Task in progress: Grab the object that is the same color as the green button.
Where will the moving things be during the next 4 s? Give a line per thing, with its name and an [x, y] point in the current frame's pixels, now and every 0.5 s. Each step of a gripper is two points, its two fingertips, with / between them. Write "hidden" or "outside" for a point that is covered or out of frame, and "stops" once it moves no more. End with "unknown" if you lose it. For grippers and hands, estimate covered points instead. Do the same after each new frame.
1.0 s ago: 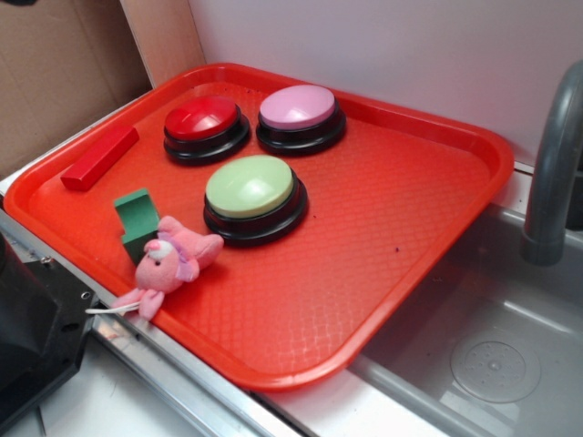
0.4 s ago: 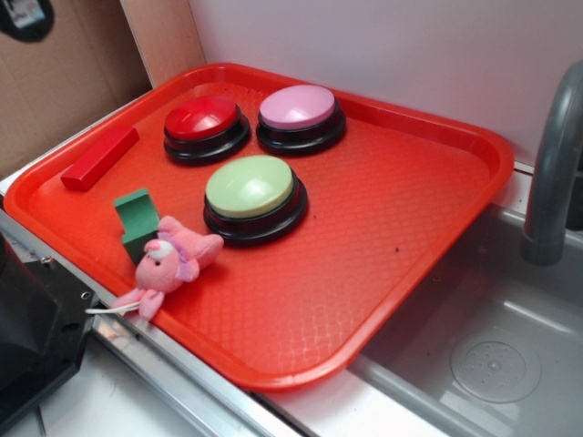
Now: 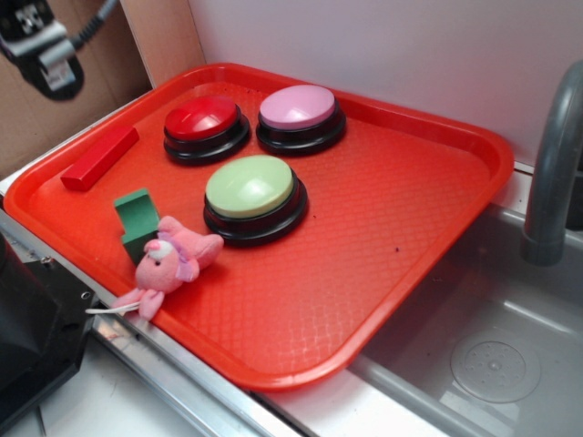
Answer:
green arch block: [139, 226] [139, 226] [139, 226] [133, 231] [123, 239] [114, 229] [106, 218] [89, 125] [78, 69]
robot's right gripper: [41, 67]/[72, 90] [86, 134]/[115, 163] [115, 181]/[141, 209] [131, 198]/[157, 222] [135, 216]/[150, 231] [134, 219]/[143, 227] [123, 204]/[133, 212] [112, 120]/[124, 126] [87, 43]/[101, 50]

